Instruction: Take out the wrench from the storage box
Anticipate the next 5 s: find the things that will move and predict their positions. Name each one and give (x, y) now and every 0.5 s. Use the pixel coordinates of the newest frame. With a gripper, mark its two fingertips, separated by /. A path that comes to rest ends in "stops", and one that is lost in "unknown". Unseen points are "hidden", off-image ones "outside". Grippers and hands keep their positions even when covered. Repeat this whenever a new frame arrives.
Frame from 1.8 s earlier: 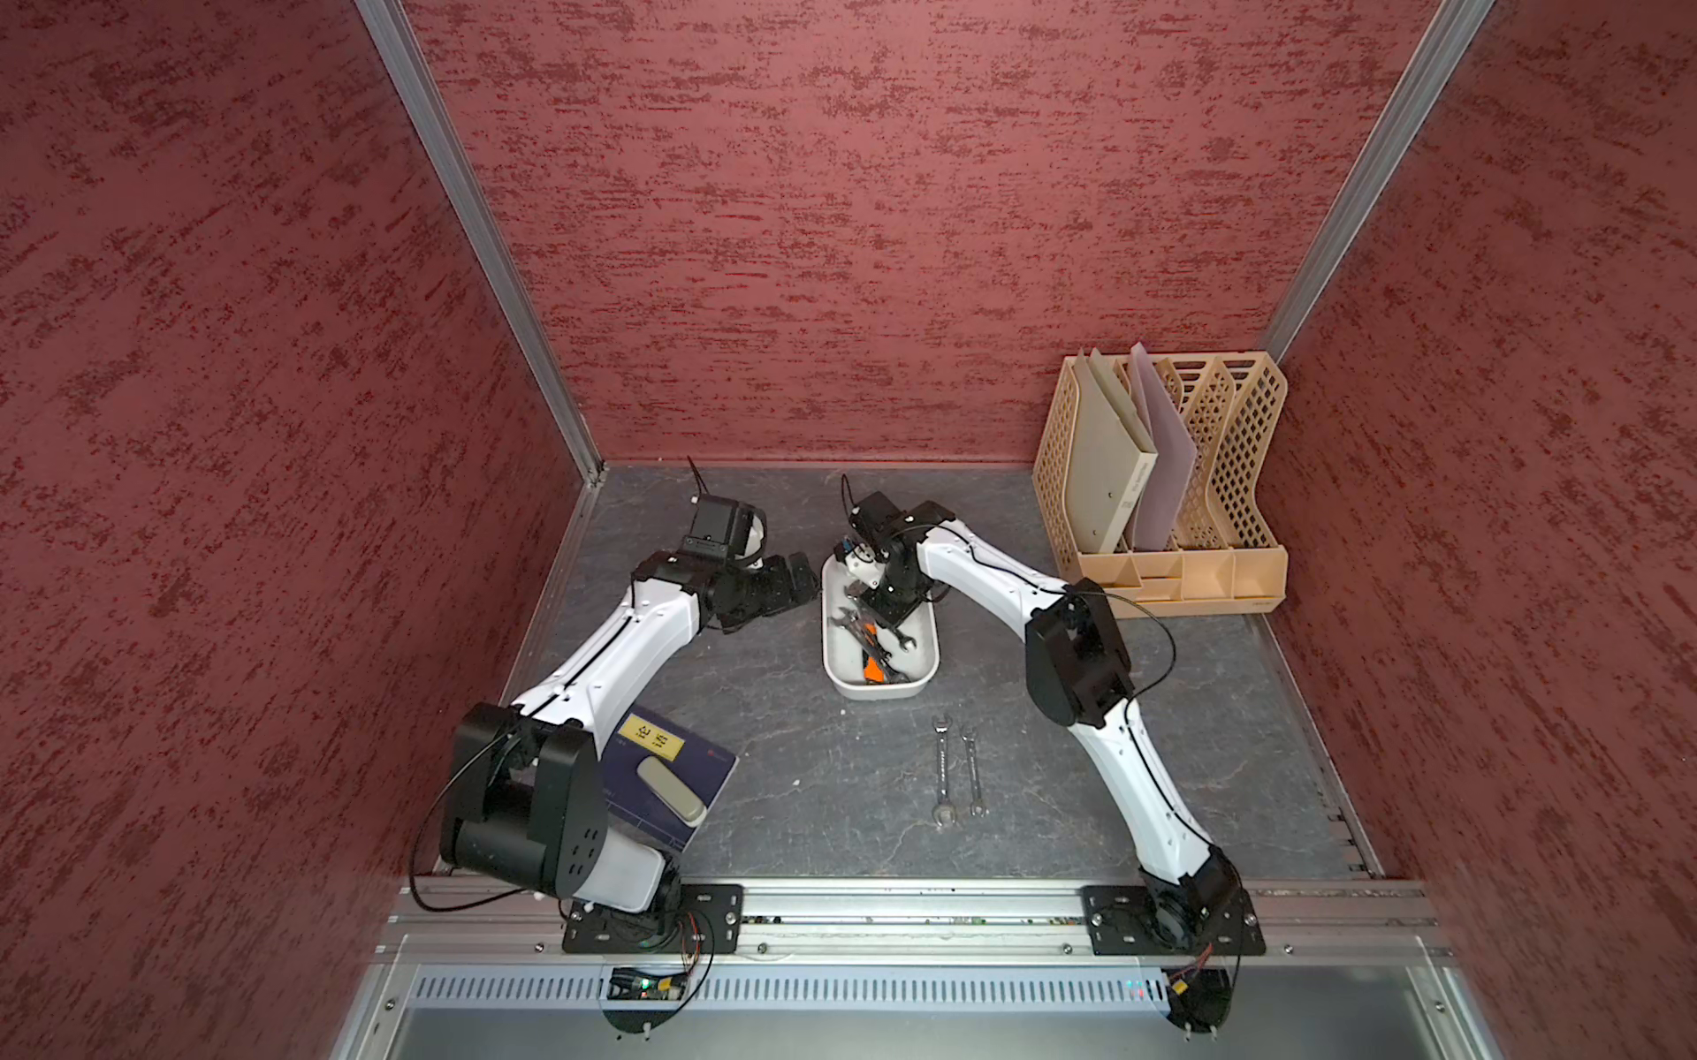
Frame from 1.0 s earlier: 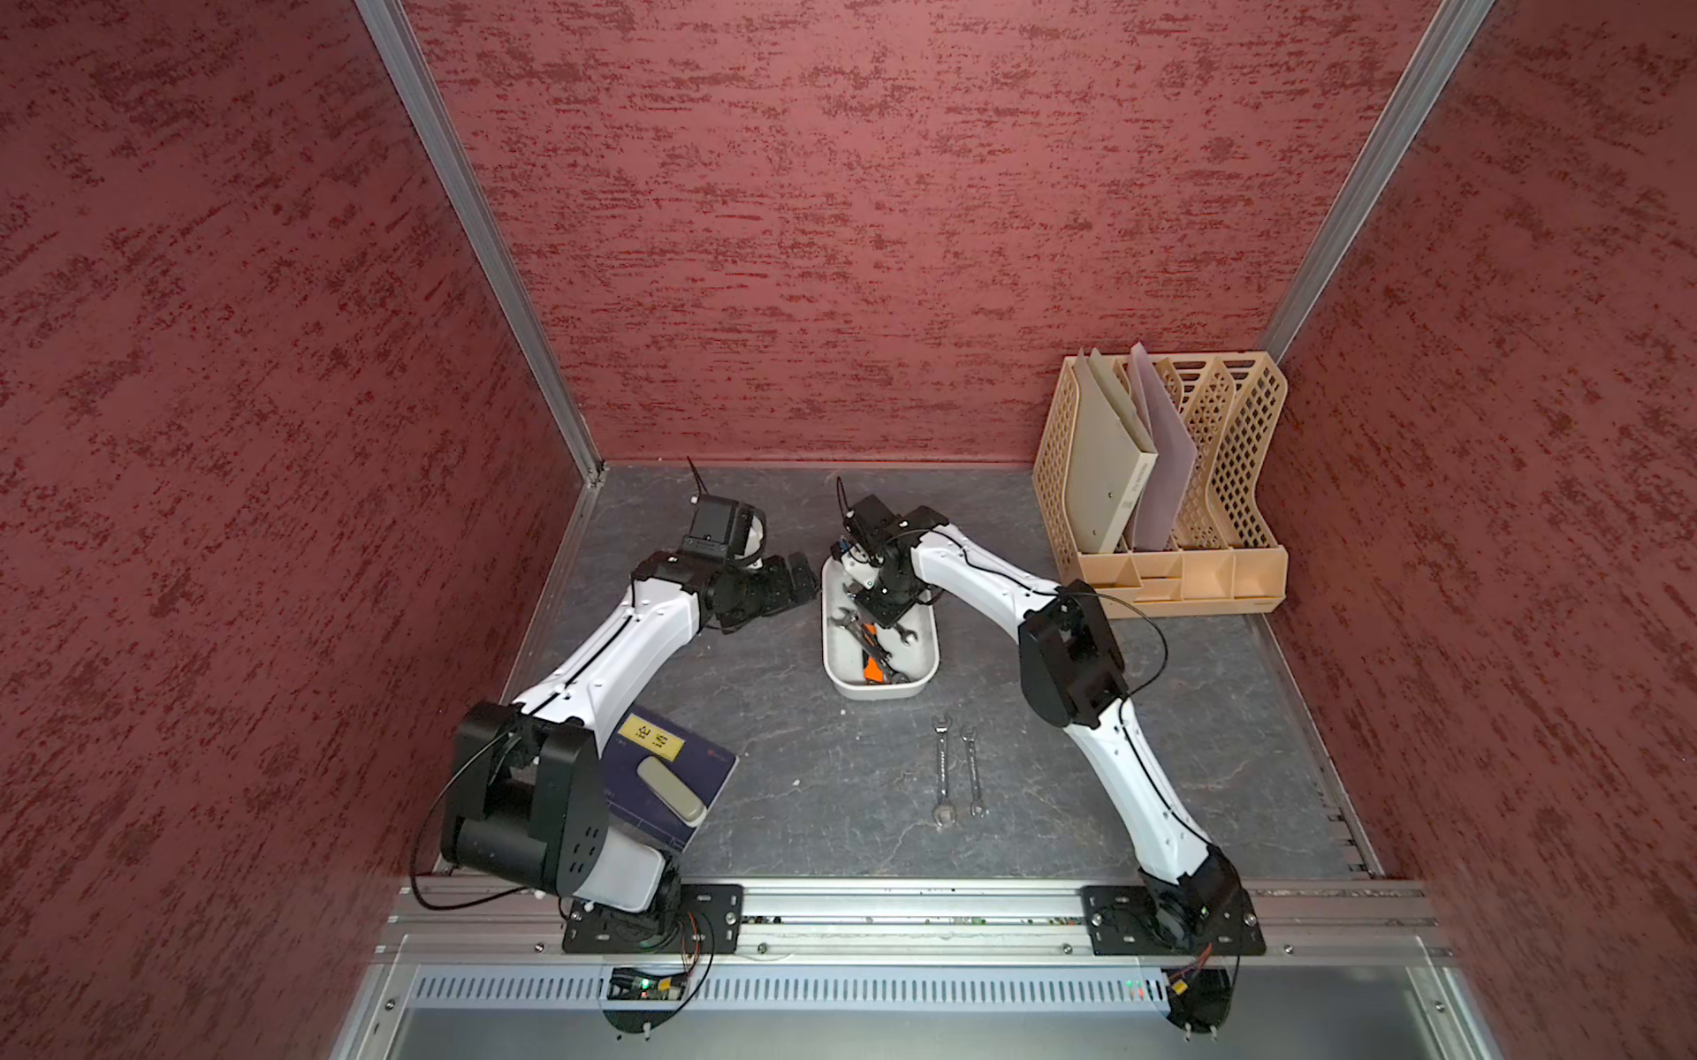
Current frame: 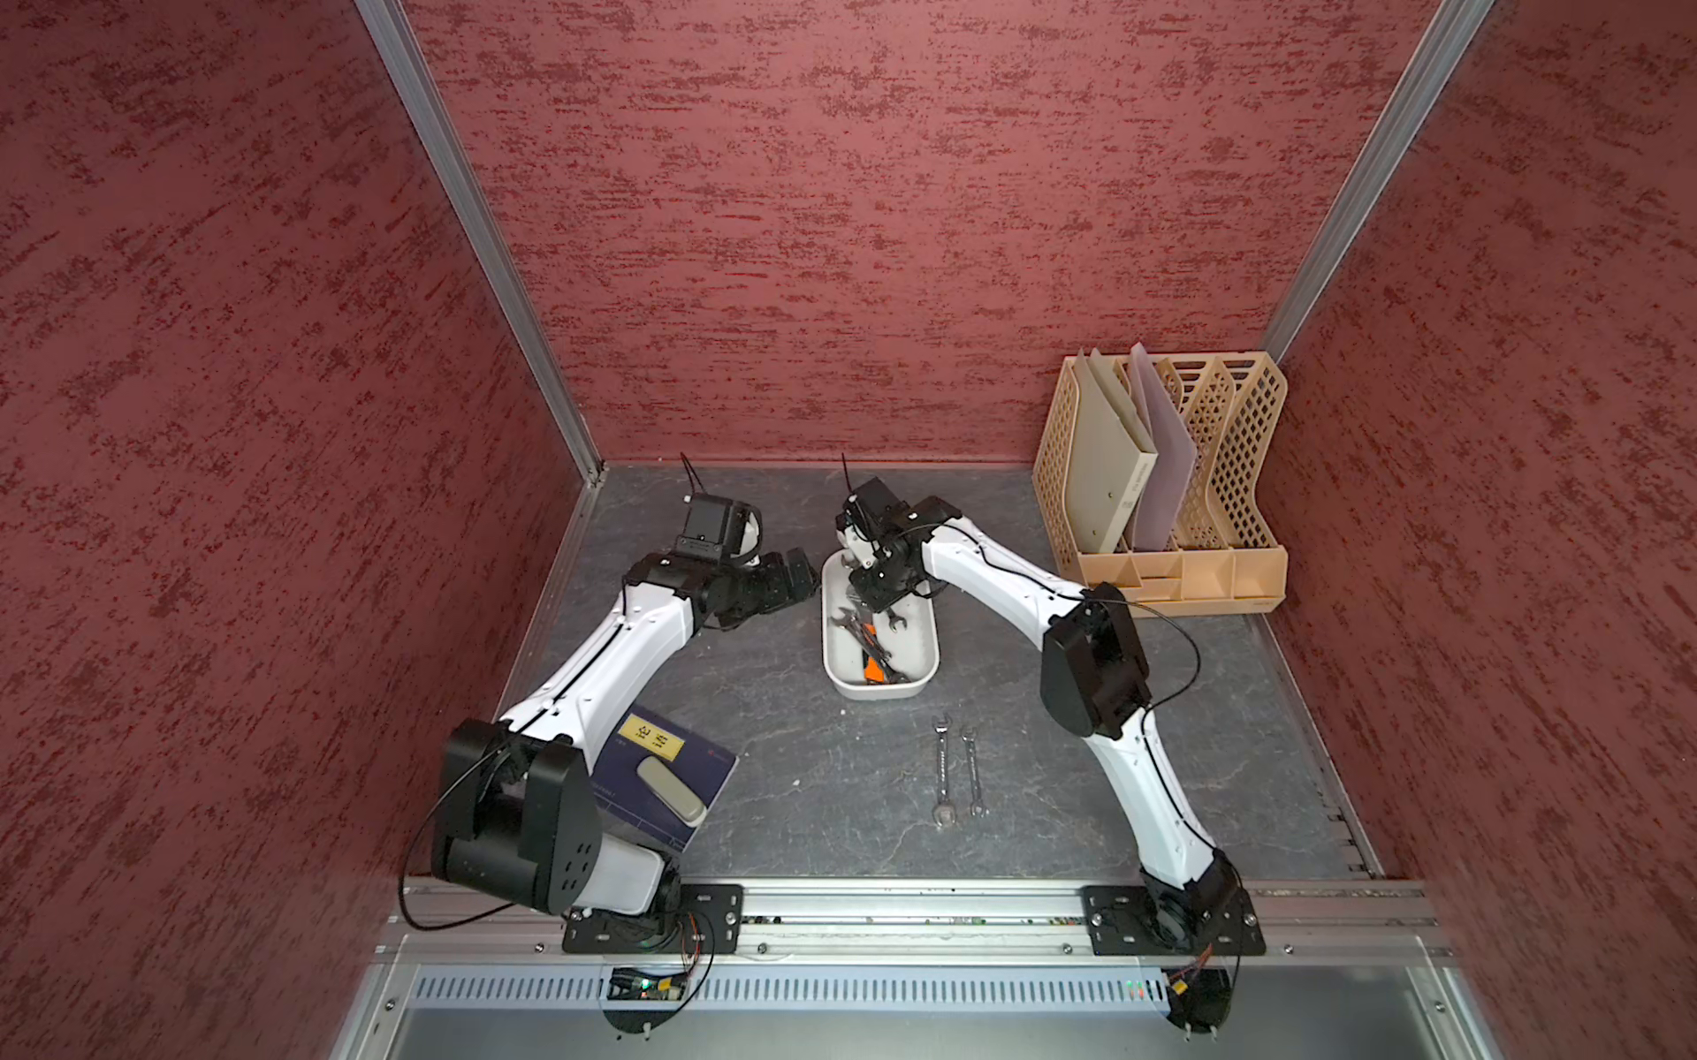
long silver wrench: (880, 599) (900, 594) (969, 658) (1026, 739) (1005, 763) stops
robot's right gripper: (873, 598)/(879, 593) (888, 586)/(896, 583) (960, 644)/(969, 641) (1017, 737)/(1026, 736) (996, 764)/(1005, 763) (987, 768)/(1008, 766) (940, 689)/(962, 684) (861, 619)/(878, 612) (858, 624)/(876, 619) stops

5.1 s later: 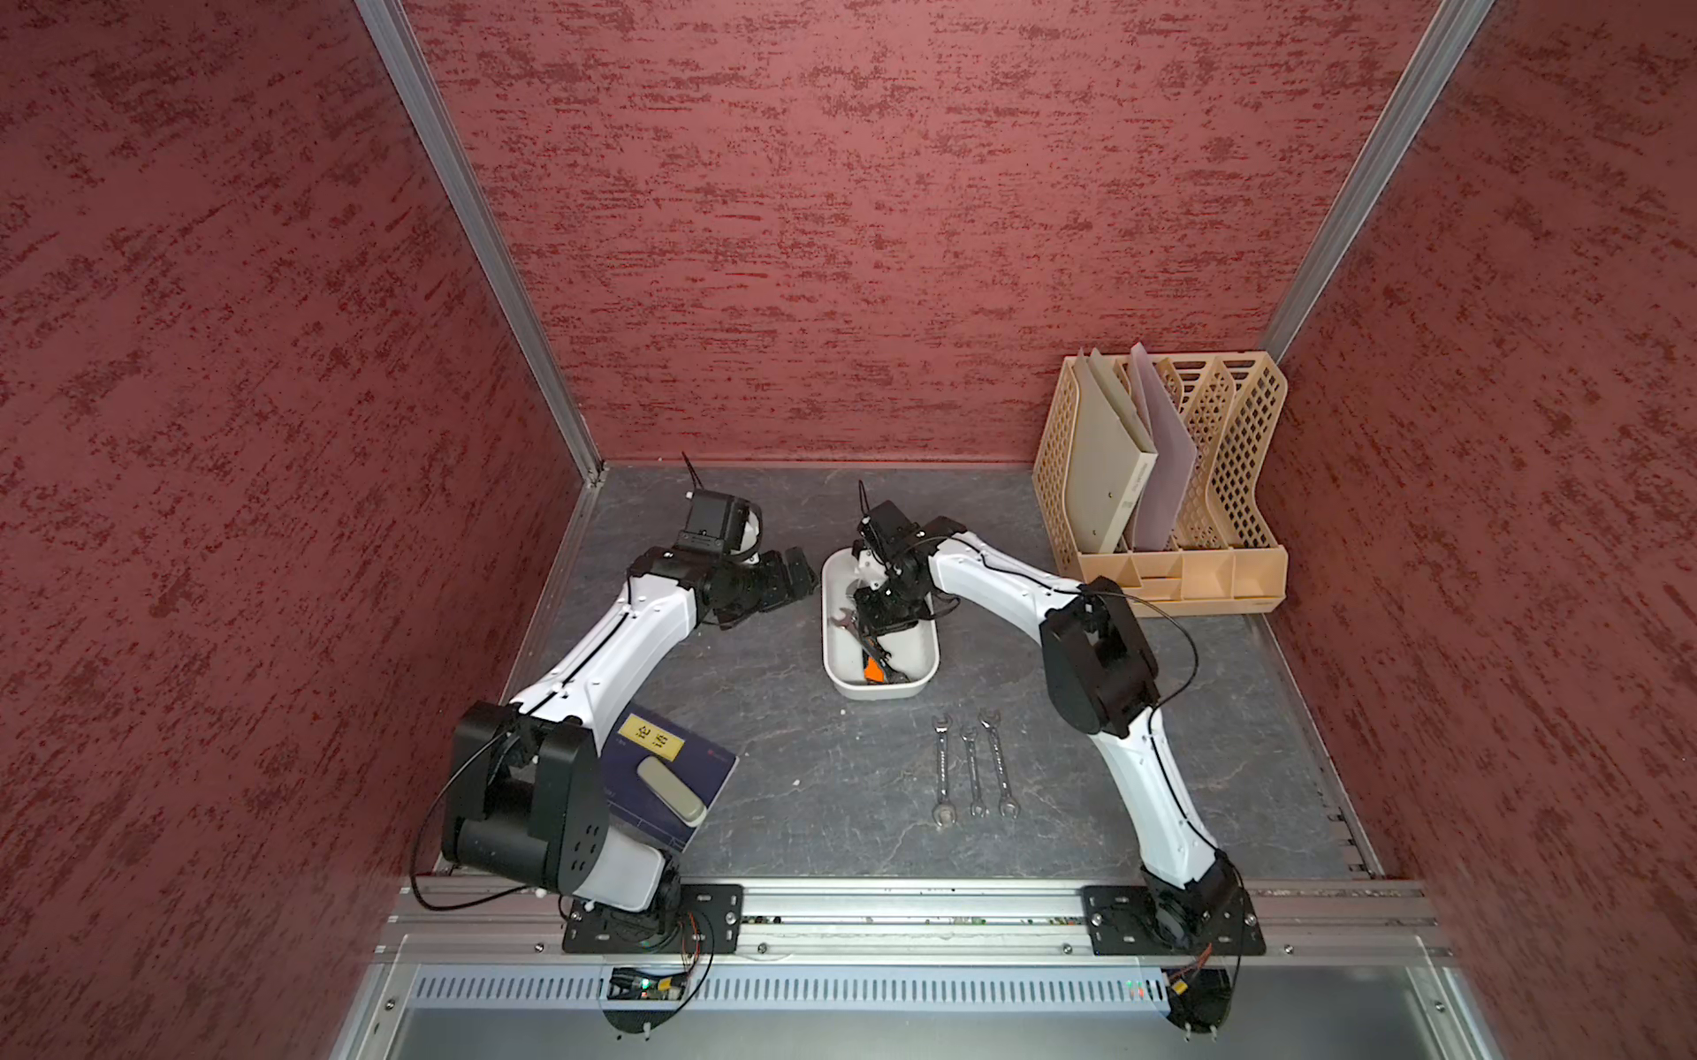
small silver wrench: (872, 639) (874, 637) (875, 636) (877, 634) (880, 631) (883, 622) (898, 611) (960, 631) (1045, 774) stops
robot's right gripper: (864, 634)/(879, 630) (871, 630)/(879, 629) (873, 629)/(878, 629) (876, 623)/(878, 623) (882, 621)/(883, 621) (885, 613)/(886, 613) (888, 589)/(890, 589) (958, 625)/(960, 625) (1044, 761)/(1045, 761) (1036, 771)/(1037, 772) (1022, 764)/(1034, 766)

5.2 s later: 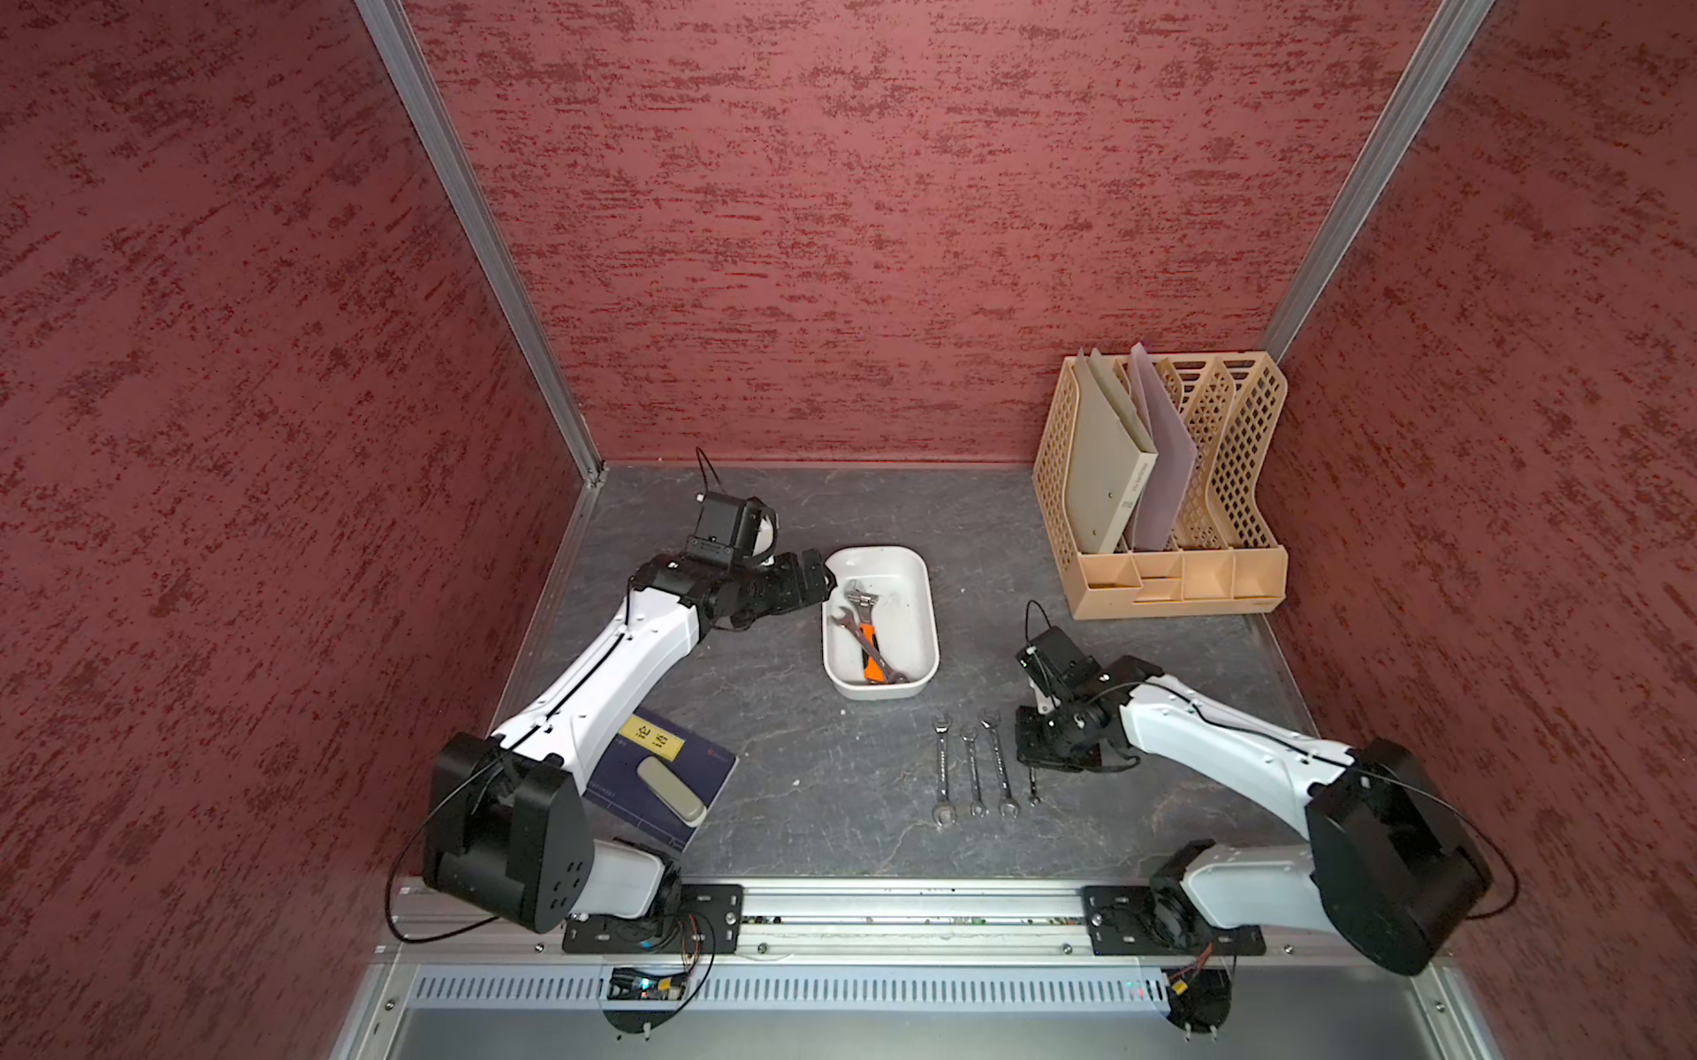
silver combination wrench: (870, 647) (870, 647) (870, 647) (870, 647) (870, 647) (871, 647) (879, 647) (889, 643) (891, 641) (886, 636) (916, 617)
robot's right gripper: (1019, 758)/(1038, 760) (983, 685)/(1003, 686) (910, 618)/(929, 615) (853, 638)/(883, 625) (862, 642)/(885, 631) (867, 639)/(876, 635) (869, 635)/(877, 632) (869, 609)/(885, 604) (855, 623)/(885, 612) (862, 609)/(867, 608) (867, 596)/(870, 595)

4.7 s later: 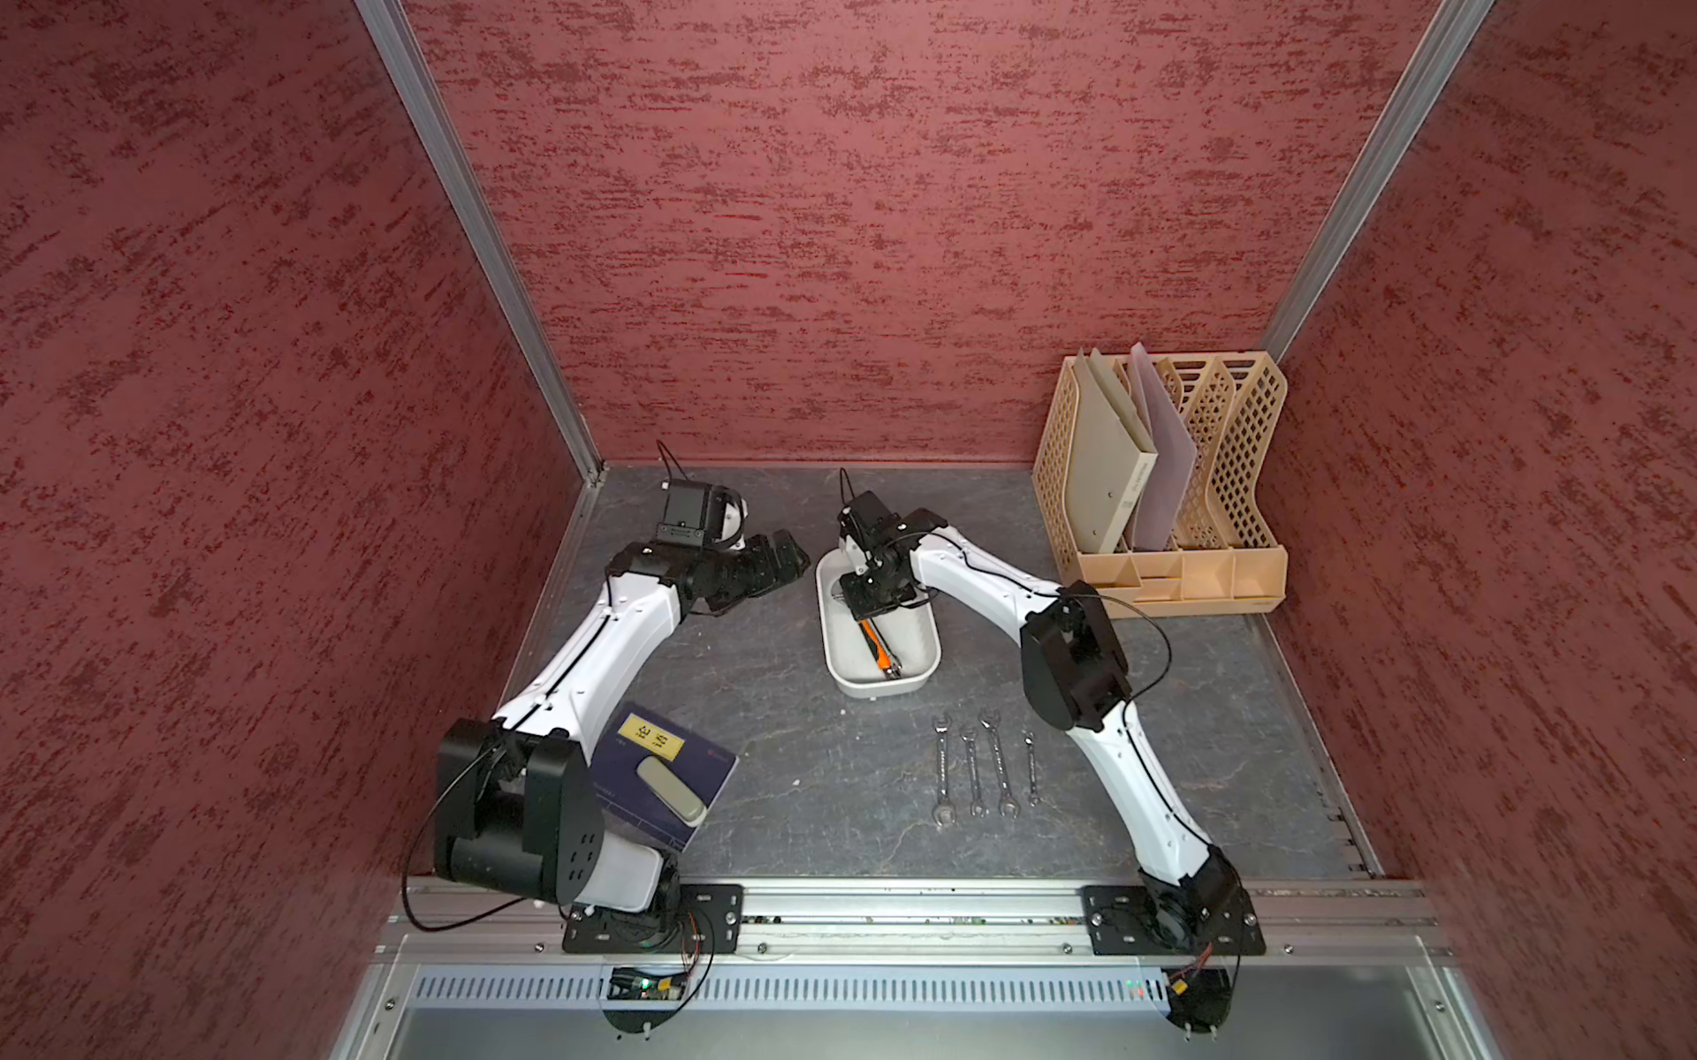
silver combination wrench: (883, 633) (938, 607) (955, 620) (952, 636) stops
orange-handled adjustable wrench: (867, 628) (867, 628) (867, 628) (867, 628) (867, 628) (869, 628) (867, 614) (875, 591) (941, 616) (981, 631) (981, 631)
robot's left gripper: (753, 587)/(807, 562) (753, 587)/(807, 562) (755, 588)/(809, 562) (754, 587)/(808, 562) (754, 587)/(808, 562) (754, 587)/(808, 562) (754, 587)/(808, 562) (753, 585)/(806, 560) (754, 581)/(810, 560) (683, 605)/(745, 585) (665, 600)/(726, 597)
robot's right gripper: (863, 609)/(866, 608) (897, 562)/(900, 562) (946, 609)/(950, 609) (939, 605)/(963, 606) (862, 587)/(890, 578) (867, 642)/(892, 629) (868, 632)/(881, 626) (876, 574)/(890, 568) (982, 622)/(997, 619) (984, 605)/(1040, 594) (1055, 623)/(1119, 612)

